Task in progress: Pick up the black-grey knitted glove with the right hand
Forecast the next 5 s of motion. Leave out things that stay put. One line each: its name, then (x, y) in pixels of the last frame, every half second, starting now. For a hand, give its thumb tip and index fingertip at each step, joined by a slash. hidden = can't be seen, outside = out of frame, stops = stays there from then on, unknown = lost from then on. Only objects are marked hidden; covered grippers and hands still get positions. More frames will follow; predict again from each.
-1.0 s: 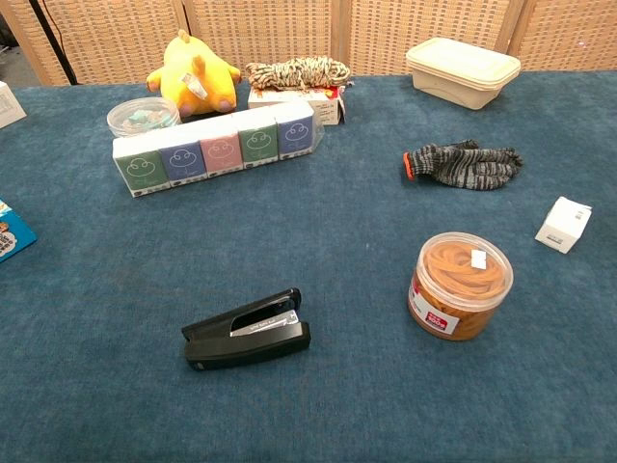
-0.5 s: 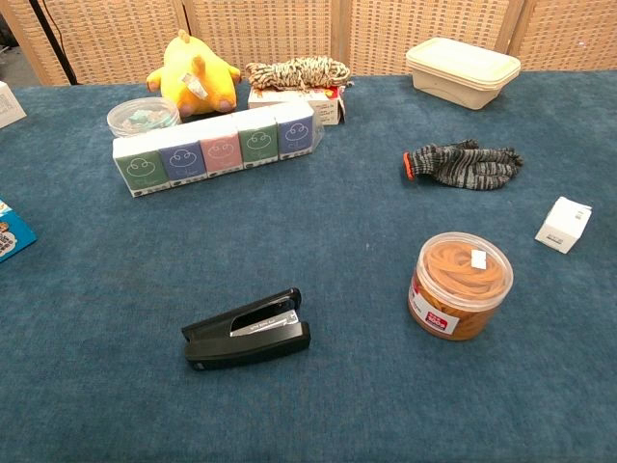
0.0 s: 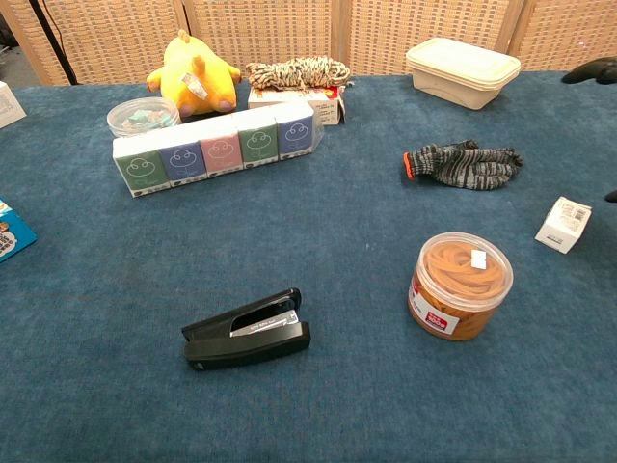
black-grey knitted glove: (465, 165) (465, 165) (465, 165) (465, 165) (466, 167) (468, 168) (442, 153) (382, 137) (351, 130) (344, 127) (331, 136)
left robot hand: outside outside outside outside outside outside (0, 236)/(44, 100) (29, 237)/(135, 93) (45, 224)/(179, 84) (63, 214)/(200, 79) (108, 231)/(237, 93)
right robot hand: (605, 198)/(562, 80) (519, 183)/(481, 100) (488, 190)/(457, 126) (467, 181)/(447, 145) (460, 164)/(450, 152) (458, 157)/(453, 147) (431, 141)/(426, 130) (372, 122)/(365, 108) (343, 114)/(338, 99) (336, 111)/(332, 95) (325, 122)/(321, 105)

